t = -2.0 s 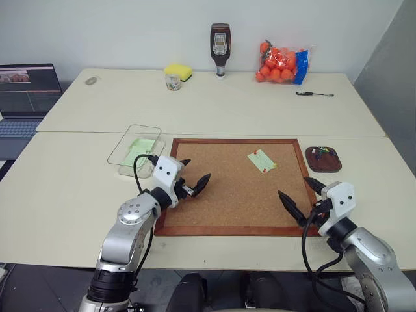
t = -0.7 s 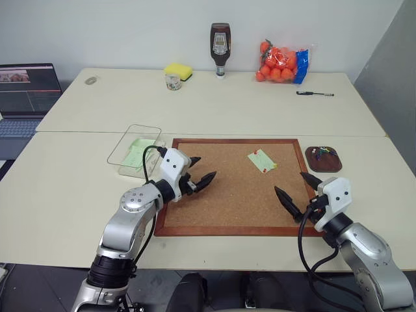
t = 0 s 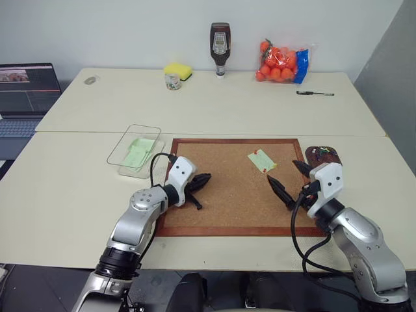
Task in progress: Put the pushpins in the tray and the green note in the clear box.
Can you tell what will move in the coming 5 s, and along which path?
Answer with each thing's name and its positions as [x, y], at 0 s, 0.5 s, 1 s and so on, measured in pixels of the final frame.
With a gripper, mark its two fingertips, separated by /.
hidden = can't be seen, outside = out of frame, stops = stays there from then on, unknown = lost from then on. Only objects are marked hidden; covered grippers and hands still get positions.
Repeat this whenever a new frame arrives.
right gripper: [266, 175]/[292, 161] [248, 154]/[271, 144] [242, 155]/[262, 144] [248, 151]/[258, 147] [253, 151]/[256, 149] [265, 143]/[268, 141] [281, 134]/[284, 132] [315, 150]/[317, 148] [330, 155]/[333, 154] [324, 155]/[337, 151] [310, 157]/[326, 151]

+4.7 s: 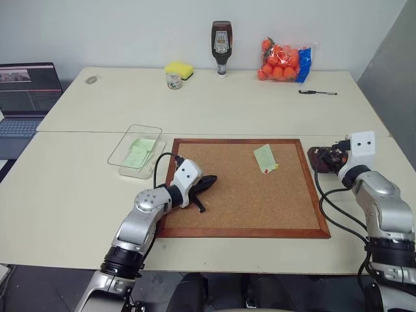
right gripper: [322, 155]/[339, 148] [302, 159]/[317, 153] [282, 163]/[294, 158] [272, 166]/[279, 162] [274, 163]/[277, 160] [303, 160]/[305, 158] [324, 161]/[326, 159] [322, 162]/[327, 159] [318, 162]/[327, 158] [307, 160]/[319, 154] [281, 163]/[294, 156]

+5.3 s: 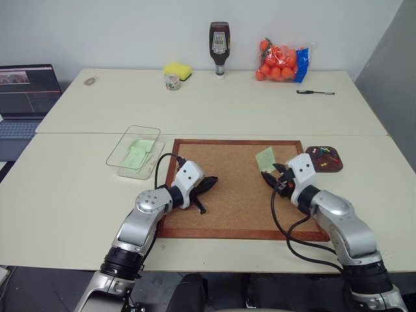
green paper note: [266, 161] [266, 161] [267, 161] [265, 143] [261, 141] [257, 138] [254, 137] [250, 136] [245, 144] [242, 150] [232, 140]
left gripper: [217, 177]/[218, 178] [217, 177]/[218, 178] [217, 177]/[218, 178] [215, 167]/[218, 170] [220, 150]/[228, 159] [236, 145]/[247, 158] [246, 142]/[253, 148] [254, 140]/[255, 142] [248, 146]/[250, 149] [246, 150]/[248, 151] [236, 140]/[238, 141]
right gripper: [261, 172]/[273, 164] [260, 174]/[267, 168] [263, 172]/[265, 170] [262, 155]/[264, 153] [258, 152]/[260, 150] [254, 151]/[256, 148] [252, 150]/[254, 148] [250, 150]/[252, 148] [249, 148]/[251, 145] [266, 134]/[269, 131] [318, 153]/[321, 151]

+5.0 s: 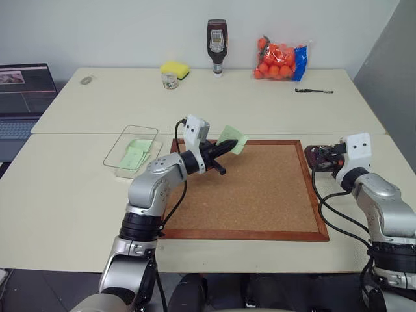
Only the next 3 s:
green paper note: [232, 140] [216, 132] [200, 123] [173, 116] [136, 133] [135, 150] [136, 153]
left gripper: [236, 140]/[238, 141] [219, 131]/[221, 132] [202, 123]/[204, 124] [176, 114]/[177, 116] [136, 128]/[139, 129] [128, 134]/[142, 134] [117, 129]/[147, 128]
right gripper: [318, 153]/[321, 151] [293, 156]/[301, 145] [268, 158]/[281, 139] [234, 164]/[248, 136] [217, 160]/[228, 131] stops

